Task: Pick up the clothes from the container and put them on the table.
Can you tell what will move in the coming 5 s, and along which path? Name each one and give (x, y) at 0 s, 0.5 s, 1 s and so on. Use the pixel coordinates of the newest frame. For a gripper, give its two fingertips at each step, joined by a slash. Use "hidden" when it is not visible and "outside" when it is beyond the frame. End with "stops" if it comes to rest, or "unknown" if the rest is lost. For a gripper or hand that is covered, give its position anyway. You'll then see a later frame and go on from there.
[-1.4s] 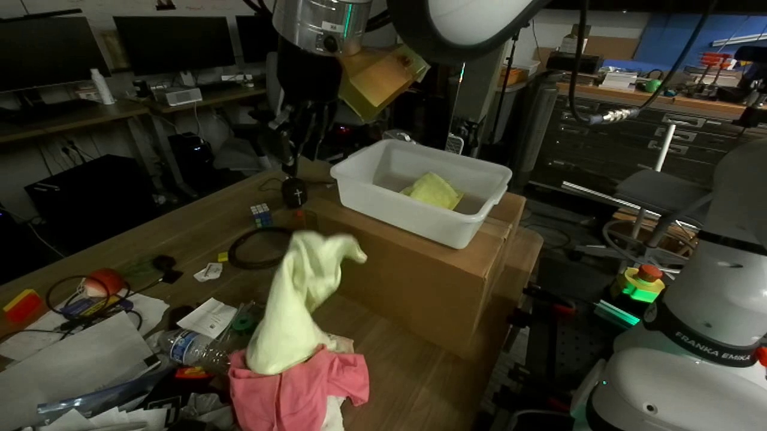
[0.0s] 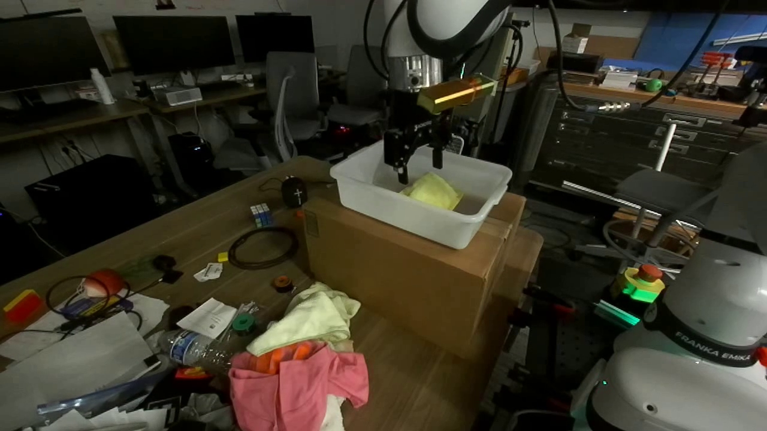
bright yellow cloth: (433, 194) (433, 194) (433, 194) (433, 194) (433, 194) (433, 194) (433, 194) (431, 195) (425, 192) (415, 173) (408, 134)
gripper: (436, 167)/(405, 181) (456, 175)/(423, 179) (460, 182)/(426, 183) (458, 186)/(425, 187) (455, 194)/(423, 196) (453, 204)/(421, 211) (452, 203)/(422, 212) (442, 205)/(430, 209) (435, 200)/(431, 201) (431, 149)/(427, 150) (430, 81)/(425, 80)

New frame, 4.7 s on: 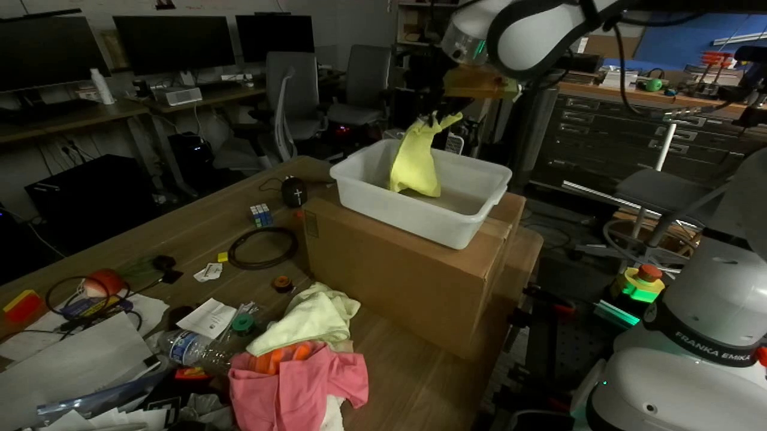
bright yellow cloth: (416, 159) (404, 122) (384, 120) (357, 177) (330, 237) (309, 219) (298, 283) (287, 353) stops
gripper: (434, 125)/(429, 125) (425, 65)/(420, 64) (398, 64)/(393, 62) (367, 118)/(361, 118) (342, 151)/(338, 153) (307, 158)/(302, 161) (291, 158)/(284, 163) (319, 136)/(294, 155) (390, 145)/(367, 170) (459, 144)/(446, 169) (485, 134)/(471, 154)

